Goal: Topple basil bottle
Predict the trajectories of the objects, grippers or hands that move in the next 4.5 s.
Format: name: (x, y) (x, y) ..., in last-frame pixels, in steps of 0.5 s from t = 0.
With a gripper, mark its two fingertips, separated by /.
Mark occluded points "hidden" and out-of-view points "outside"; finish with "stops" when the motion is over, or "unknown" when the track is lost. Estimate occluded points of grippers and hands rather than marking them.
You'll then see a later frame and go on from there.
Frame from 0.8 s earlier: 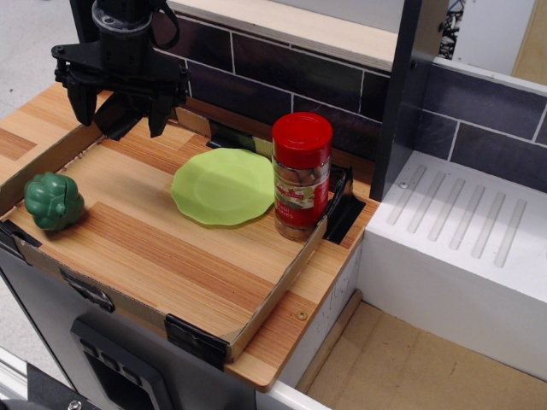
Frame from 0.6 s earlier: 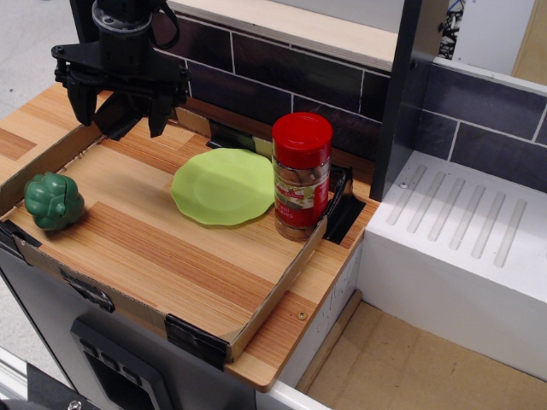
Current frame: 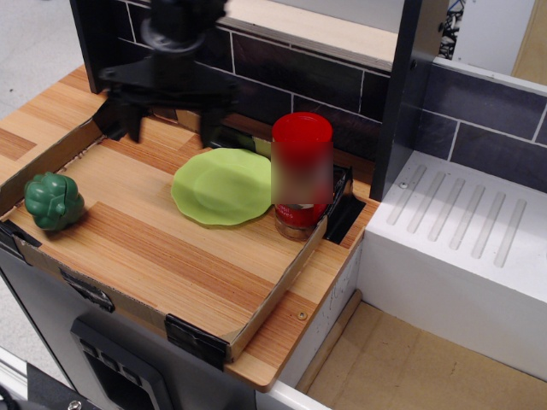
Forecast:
basil bottle with red cap: (301, 176) (301, 176) (301, 177) (303, 177) (299, 183) (290, 185) (271, 198) (238, 224) (218, 240) (209, 253)
black robot gripper: (135, 142)/(206, 147) (193, 128)/(264, 131) (240, 134)/(313, 135) (267, 143)/(341, 145) (262, 158)/(335, 163) (252, 157)/(324, 167) (228, 178)/(299, 193) (183, 230)/(252, 251) (158, 258)/(223, 284) (147, 266)/(211, 292)

